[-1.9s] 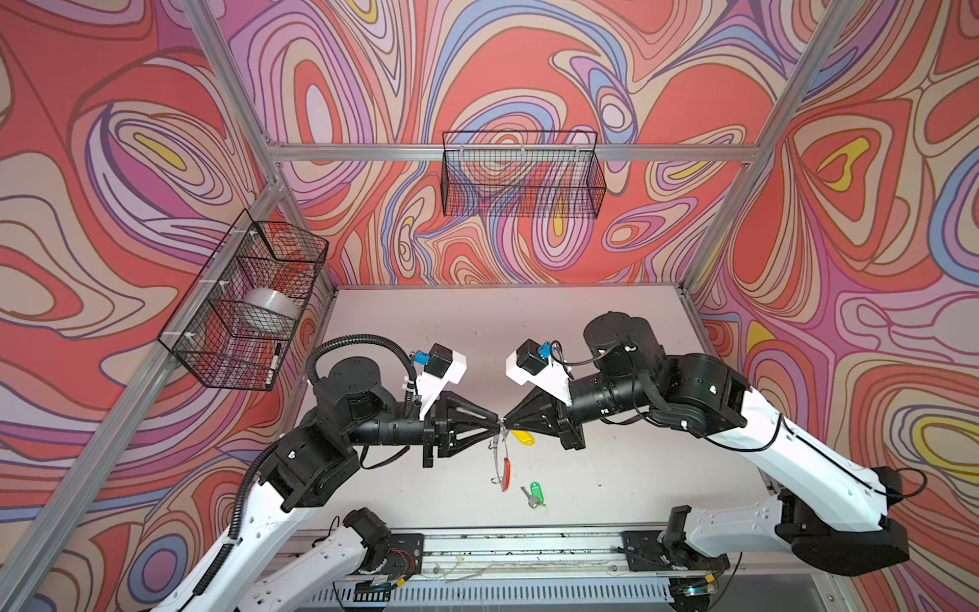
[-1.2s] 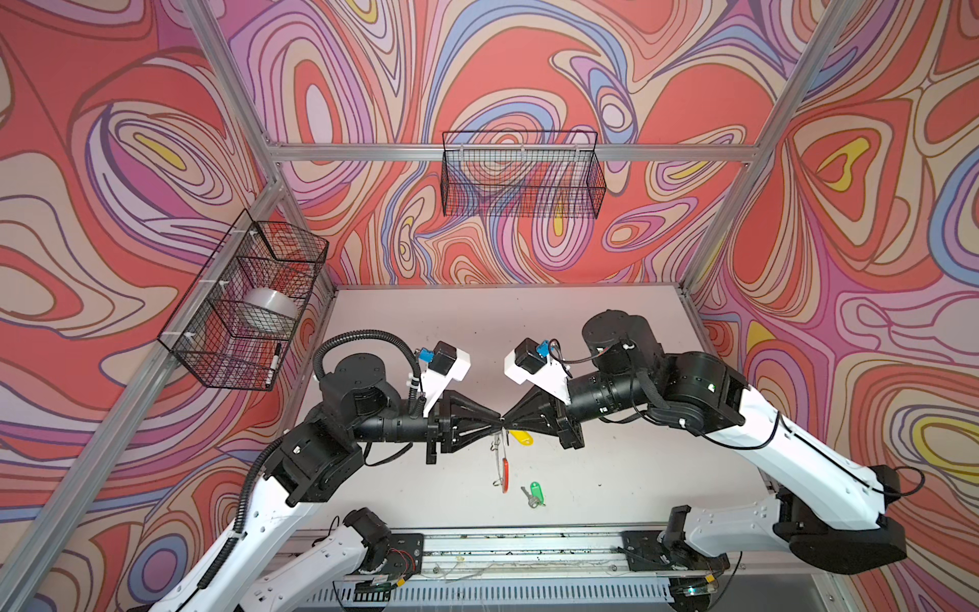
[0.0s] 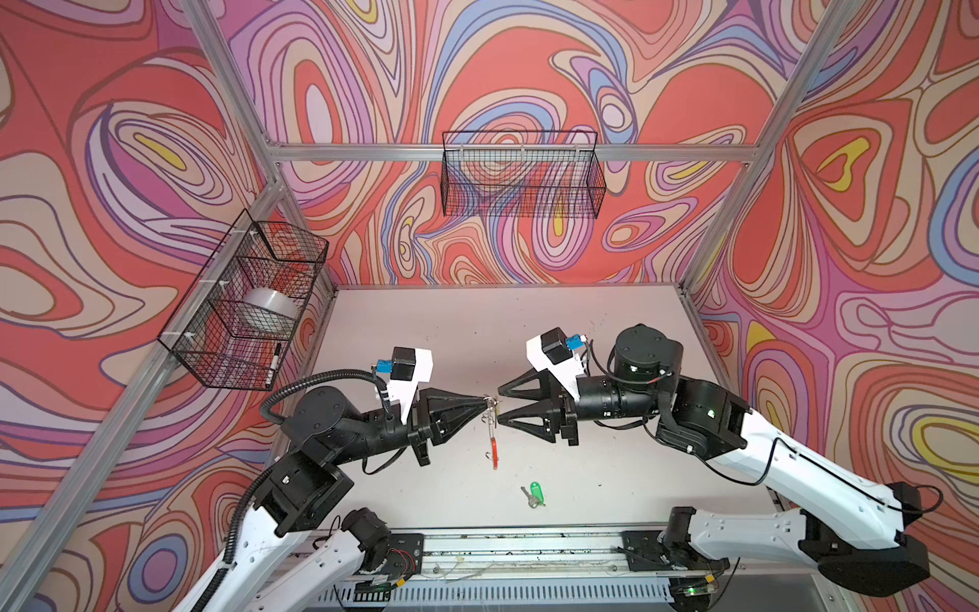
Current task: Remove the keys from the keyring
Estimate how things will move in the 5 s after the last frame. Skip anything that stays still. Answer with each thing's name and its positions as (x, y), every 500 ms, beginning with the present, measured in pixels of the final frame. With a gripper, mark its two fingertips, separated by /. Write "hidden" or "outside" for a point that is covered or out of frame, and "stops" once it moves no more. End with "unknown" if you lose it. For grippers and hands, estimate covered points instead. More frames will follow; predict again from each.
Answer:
large metal keyring with red grip: (493, 435) (488, 431) (489, 428) (493, 428) (485, 433) (493, 439) (491, 438) (471, 431) (471, 435) (479, 444) (481, 444)
robot's right gripper: (498, 418)/(499, 394) (494, 415)/(495, 397) (489, 409)/(489, 402) (489, 408)/(489, 408) (488, 414)/(488, 414) (504, 409)/(505, 382) (492, 418)/(494, 392) (484, 417)/(486, 400) (487, 413)/(488, 401) (485, 424)/(488, 404) (491, 416)/(492, 395)

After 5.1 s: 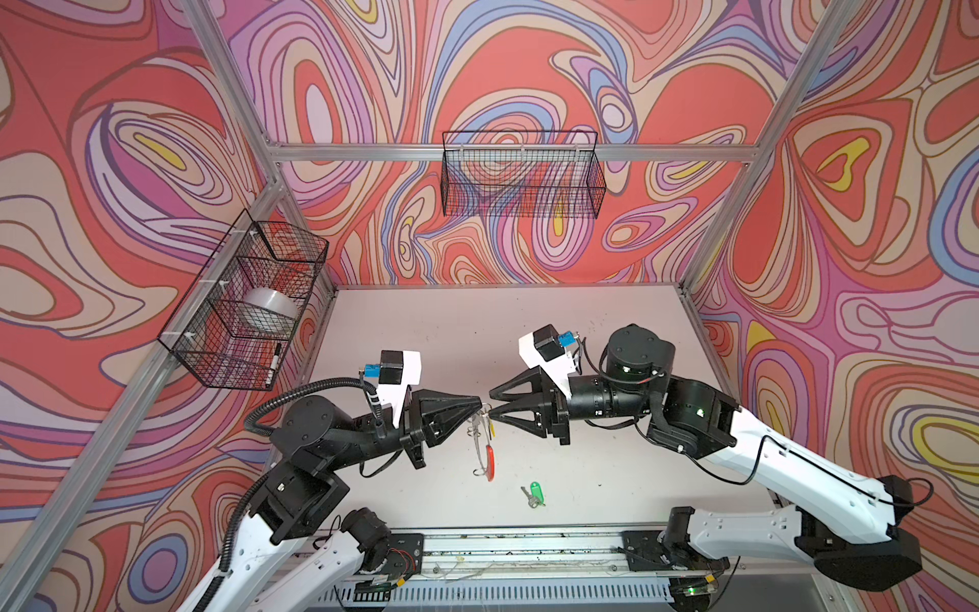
large metal keyring with red grip: (482, 444) (485, 444) (500, 444) (507, 450) (504, 449) (506, 450) (505, 456) (500, 454) (499, 450) (497, 446) (495, 441)
key with yellow tag: (489, 427) (490, 425) (506, 421) (511, 428) (508, 427) (508, 428) (506, 435) (503, 431) (500, 427) (497, 423) (494, 419)
robot's left gripper: (480, 401)/(480, 402) (479, 400)/(479, 401) (481, 397)/(486, 423) (507, 408)/(505, 420) (496, 416)/(496, 427) (495, 416)/(495, 428) (495, 414)/(496, 425) (497, 414)/(498, 424) (496, 420)/(496, 422) (488, 415)/(488, 416) (486, 406)/(486, 407)
robot's right gripper: (490, 413)/(490, 397) (481, 410)/(481, 410) (500, 410)/(500, 410) (507, 419)/(507, 419) (502, 415)/(502, 415) (504, 418)/(504, 418) (501, 423)/(501, 423) (498, 420)/(498, 420) (498, 417)/(498, 417) (488, 413)/(488, 406) (487, 406)/(488, 389)

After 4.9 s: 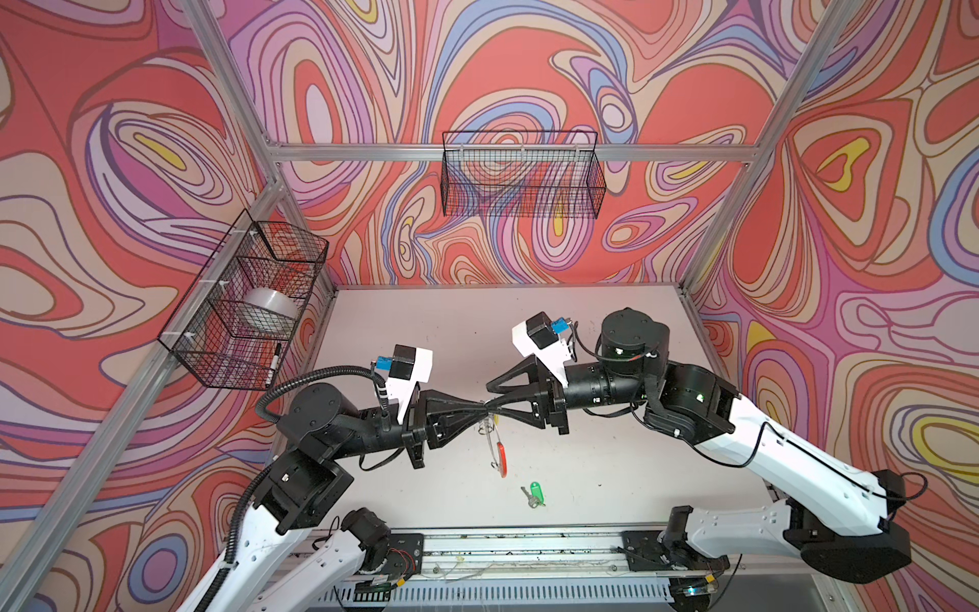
large metal keyring with red grip: (496, 442) (493, 437) (495, 436) (500, 448) (501, 452) (496, 448) (495, 440) (495, 426) (493, 425) (493, 423) (473, 426)
key with yellow tag: (494, 419) (494, 417) (502, 420) (505, 428) (508, 431) (504, 423) (502, 413) (498, 399) (497, 396) (497, 389) (490, 399)
robot's left gripper: (486, 408)/(486, 409) (486, 404)/(486, 405) (486, 400)/(486, 401) (490, 411)/(492, 425) (494, 412)/(496, 424) (496, 415)/(497, 419) (492, 409)/(492, 410) (487, 392)/(488, 393) (489, 391)/(489, 392) (484, 387)/(484, 388) (483, 382)/(483, 383)
robot's right gripper: (487, 408)/(487, 391) (488, 404)/(489, 386) (491, 403)/(491, 403) (502, 411)/(502, 411) (500, 420)/(500, 419) (497, 415)/(497, 415) (494, 412)/(492, 396) (506, 404)/(510, 377) (495, 403)/(497, 375) (490, 397)/(490, 392) (477, 410)/(477, 409)

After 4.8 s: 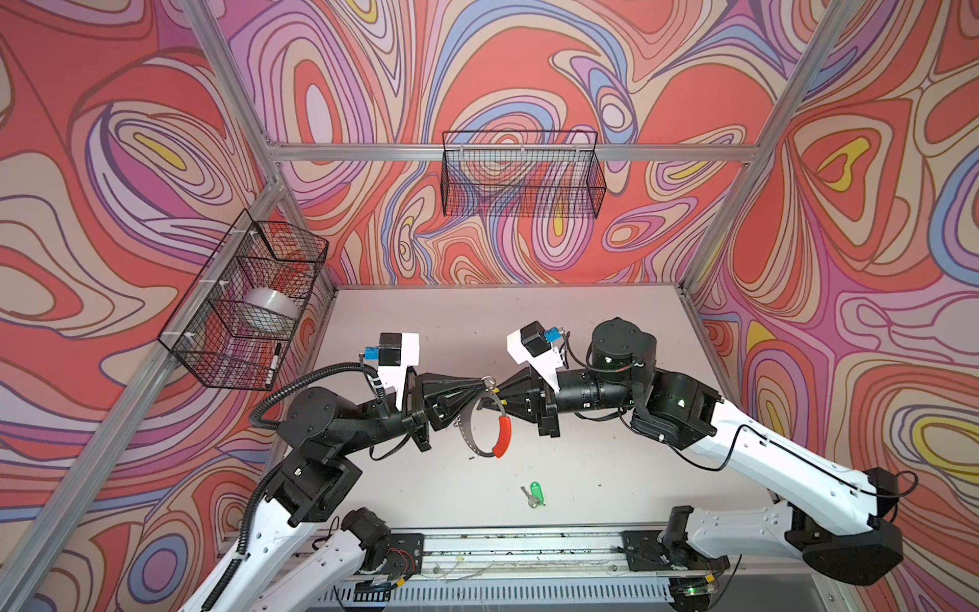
large metal keyring with red grip: (485, 425) (456, 428) (453, 428) (479, 421) (491, 411) (491, 445) (484, 470) (479, 464) (475, 454) stops
key with yellow tag: (496, 396) (482, 404) (485, 398) (493, 389) (494, 380) (499, 407) (500, 422) (498, 424) stops
robot's left gripper: (483, 383)/(484, 384) (483, 381)/(483, 382) (482, 380)/(482, 381) (462, 377)/(473, 397) (458, 383)/(472, 406) (459, 391)/(470, 413) (451, 402)/(459, 431) (458, 407)/(465, 438) (464, 408)/(470, 441) (469, 408)/(475, 439) (476, 409)/(479, 431)
robot's right gripper: (482, 402)/(482, 402) (472, 417)/(472, 416) (479, 408)/(479, 407) (489, 399)/(489, 398) (490, 387)/(490, 387) (496, 419)/(496, 419) (495, 434)/(495, 433) (492, 435)/(491, 434) stops

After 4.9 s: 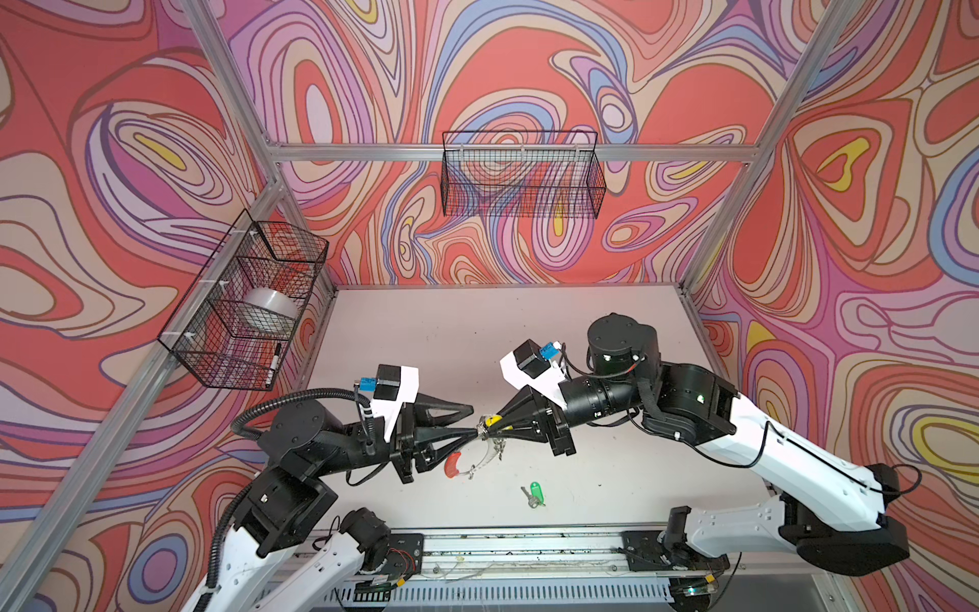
large metal keyring with red grip: (473, 453) (477, 459) (483, 461) (495, 450) (500, 449) (496, 444) (481, 431) (474, 416) (475, 407) stops
key with yellow tag: (491, 421) (496, 421) (500, 421) (500, 422) (499, 418) (495, 407) (495, 403) (494, 397) (486, 396) (480, 400) (474, 405)
robot's left gripper: (473, 410)/(476, 430) (488, 422)/(487, 442) (491, 427)/(489, 439) (492, 430)/(492, 432) (488, 426)/(488, 428) (485, 412)/(486, 413) (482, 406)/(482, 407) (475, 390)/(475, 391) (473, 380)/(474, 380) stops
robot's right gripper: (486, 431)/(486, 431) (495, 430)/(494, 430) (494, 431)/(494, 431) (495, 432)/(495, 432) (493, 428)/(493, 428) (491, 417)/(491, 416) (491, 412)/(491, 412) (491, 407)/(491, 406) (483, 406)/(483, 406) (471, 409)/(471, 409) (467, 418)/(467, 418)

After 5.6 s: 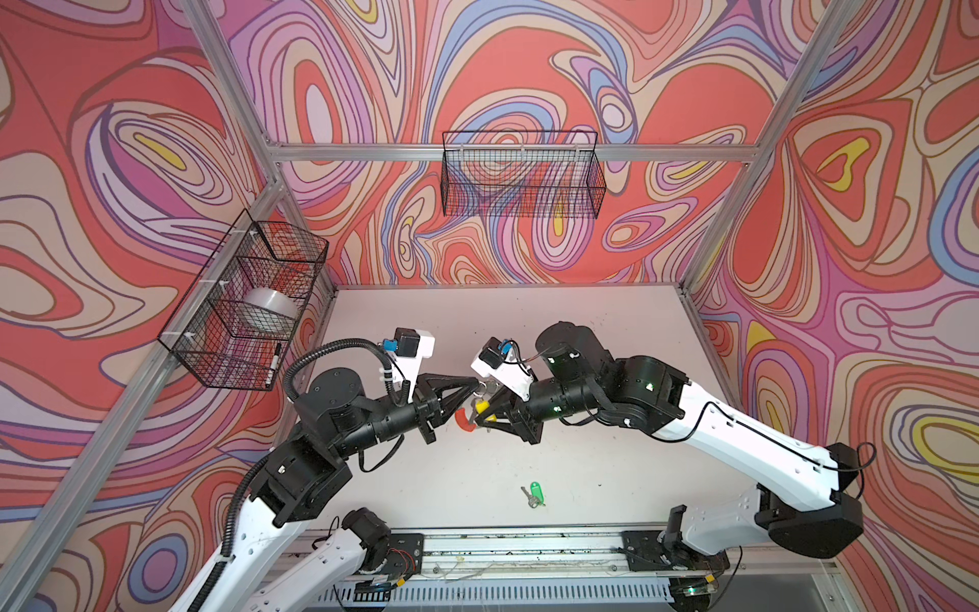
large metal keyring with red grip: (479, 407) (477, 396) (473, 395) (471, 394) (470, 392) (472, 395) (491, 394) (493, 422) (494, 432) (501, 431) (508, 428)
key with yellow tag: (482, 404) (476, 395) (473, 395) (472, 396) (471, 394) (472, 393) (503, 379) (516, 403) stops
robot's left gripper: (476, 381)/(476, 382) (470, 373)/(471, 374) (466, 373)/(467, 373) (465, 372)/(466, 373) (464, 371)/(465, 371) (464, 372)/(465, 372) (453, 375)/(465, 390) (473, 392)/(483, 409) (490, 397)/(495, 413) (501, 395)/(504, 403) (502, 396)/(504, 402)
robot's right gripper: (477, 422)/(479, 416) (494, 416)/(501, 397) (472, 388)/(477, 376) (467, 386)/(470, 379) (466, 384)/(470, 378) (470, 376)/(470, 376) (501, 357)/(501, 357) (506, 388)/(506, 388) (508, 397)/(508, 397) (505, 395)/(505, 395) (502, 391)/(502, 391)

